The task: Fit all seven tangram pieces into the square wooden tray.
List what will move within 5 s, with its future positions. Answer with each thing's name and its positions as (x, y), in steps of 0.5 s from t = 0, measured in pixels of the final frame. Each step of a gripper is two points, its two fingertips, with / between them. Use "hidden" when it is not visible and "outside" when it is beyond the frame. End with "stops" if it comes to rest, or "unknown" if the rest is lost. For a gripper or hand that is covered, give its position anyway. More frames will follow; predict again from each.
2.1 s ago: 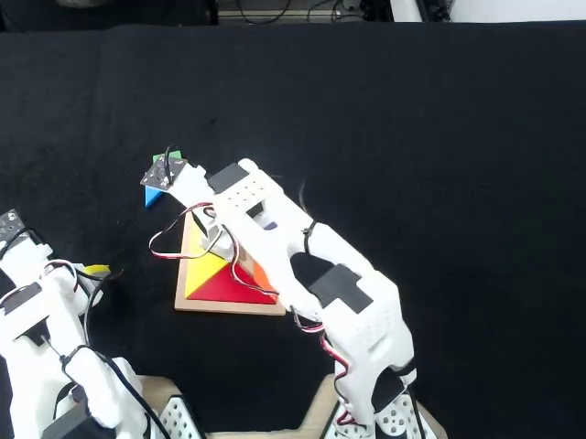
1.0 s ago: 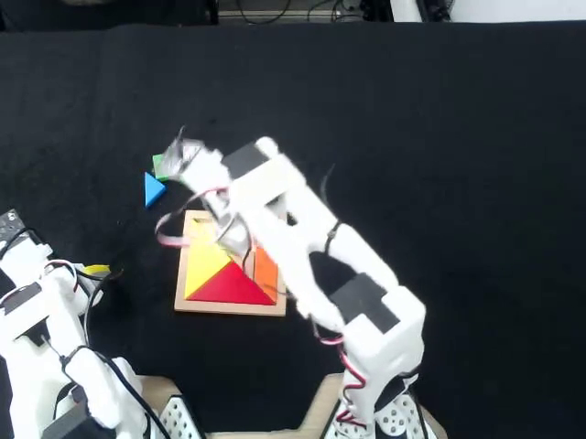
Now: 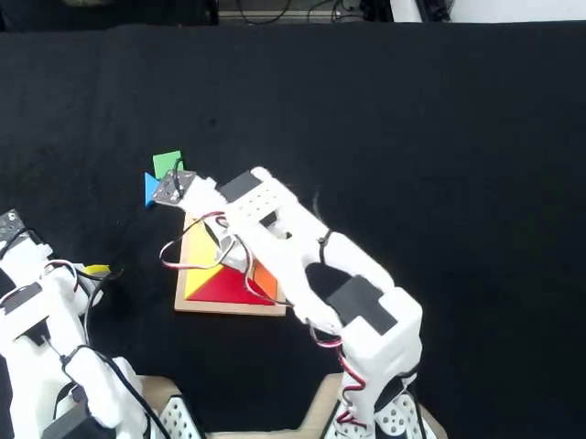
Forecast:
right gripper: (263, 249)/(269, 241) (269, 245)/(276, 237) (254, 225)/(260, 217) (256, 220)/(263, 212) (257, 221)/(264, 213) (252, 228)/(259, 220) (241, 243)/(248, 236) (234, 247)/(241, 240) (234, 245)/(241, 238) (236, 243)/(243, 236) (237, 241)/(244, 234)

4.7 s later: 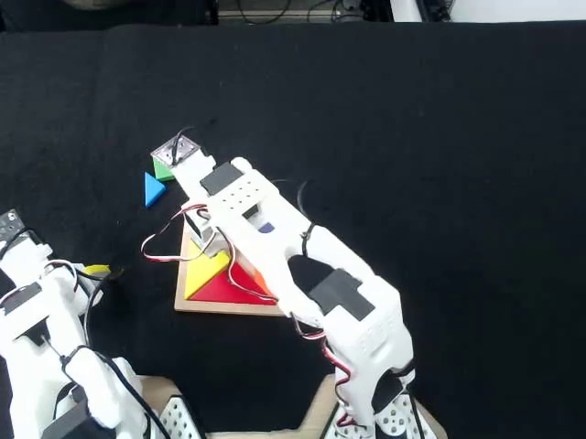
right gripper: (236, 242)/(244, 235) (238, 241)/(245, 233) (239, 239)/(246, 232) (246, 238)/(254, 230) (254, 234)/(261, 227) (255, 232)/(263, 225) (272, 237)/(277, 228) (278, 234)/(281, 225) (279, 233)/(282, 224) (275, 228)/(278, 219) (272, 237)/(275, 228)

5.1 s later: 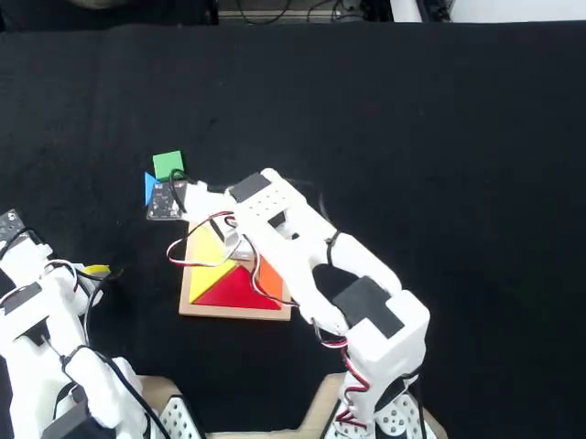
square wooden tray: (238, 266) (240, 268) (239, 274) (233, 280) (232, 283) (231, 285) stops
large yellow triangle: (208, 263) (210, 264) (209, 269) (203, 276) (202, 280) (201, 283) stops
large red triangle: (237, 293) (238, 295) (236, 301) (230, 307) (230, 310) (229, 312) stops
orange parallelogram: (271, 276) (273, 280) (271, 287) (265, 292) (264, 294) stops
left gripper: (97, 294)/(109, 270) (97, 294)/(109, 270) (97, 294)/(109, 270) (100, 283)/(121, 261) (108, 253)/(151, 238) (121, 218)/(177, 214) (145, 170)/(184, 189) (141, 154)/(171, 180) (148, 157)/(172, 183) (154, 160)/(173, 186) (154, 157)/(172, 181)
right gripper: (271, 240)/(274, 230) (275, 247)/(278, 237) (267, 256)/(270, 247) (277, 256)/(281, 248) (327, 241)/(335, 235) (367, 231)/(377, 227) (363, 238)/(373, 235) (365, 233)/(375, 230) stops

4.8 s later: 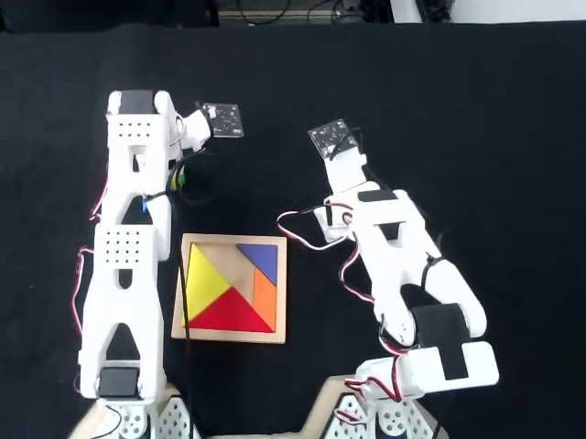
green square: (170, 175) (166, 169) (161, 164) (160, 163) (171, 178) (178, 187) (178, 187) (177, 188) (179, 189) (188, 191) (210, 244)
left gripper: (157, 162)/(174, 188) (148, 151)/(169, 169) (138, 140)/(164, 151) (131, 134)/(159, 141) (130, 150)/(159, 167) (139, 163)/(172, 180) (155, 171)/(192, 178) (158, 177)/(193, 185) (162, 182)/(195, 192) (173, 184)/(206, 195) (197, 232)/(225, 248)
right gripper: (365, 233)/(375, 230) (365, 233)/(375, 230) (365, 233)/(375, 230) (365, 233)/(375, 230) (365, 233)/(375, 230) (365, 233)/(375, 230) (365, 233)/(375, 230) (365, 233)/(375, 230) (365, 233)/(375, 230) (365, 233)/(375, 230) (410, 232)/(421, 232)

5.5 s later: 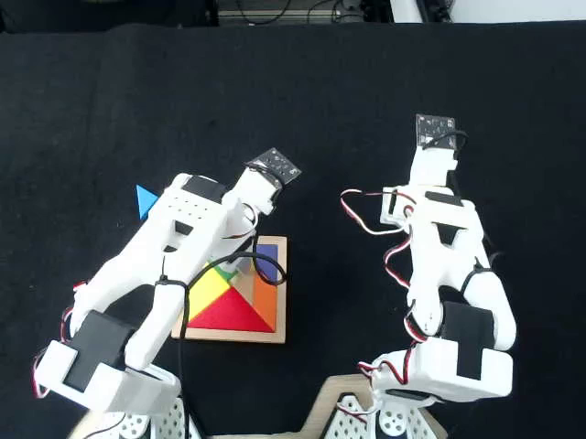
small blue triangle: (146, 201) (146, 201) hidden hidden hidden hidden (146, 201) (146, 202) (146, 203) (146, 203) (22, 332)
left gripper: (214, 254)/(240, 271) (217, 257)/(243, 273) (211, 245)/(245, 263) (163, 215)/(203, 234) (131, 199)/(175, 210) (128, 198)/(176, 198) (126, 198)/(176, 189) (126, 203)/(170, 194) (125, 207)/(164, 199) (125, 207)/(163, 199) (125, 203)/(139, 200)

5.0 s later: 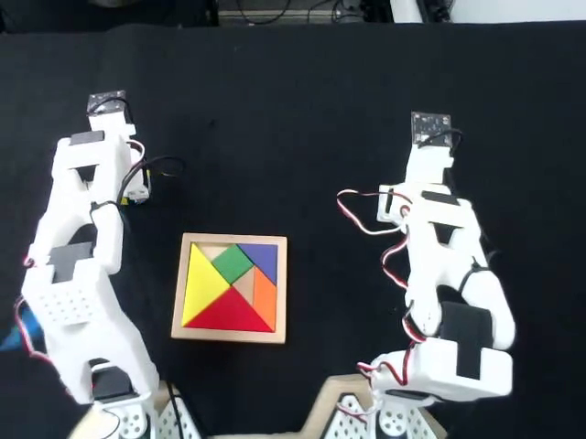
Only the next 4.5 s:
left gripper: (125, 203)/(139, 200) (133, 198)/(155, 194) (140, 194)/(171, 187) (93, 198)/(109, 187) (131, 249)/(143, 241) (134, 245)/(145, 239) stops
right gripper: (419, 228)/(430, 228) (415, 226)/(426, 226) (410, 225)/(421, 225) (410, 225)/(421, 225) (412, 220)/(423, 220) (398, 263)/(409, 262) (390, 291)/(401, 288) (389, 309)/(400, 306) (389, 316)/(400, 314) (389, 316)/(400, 314)

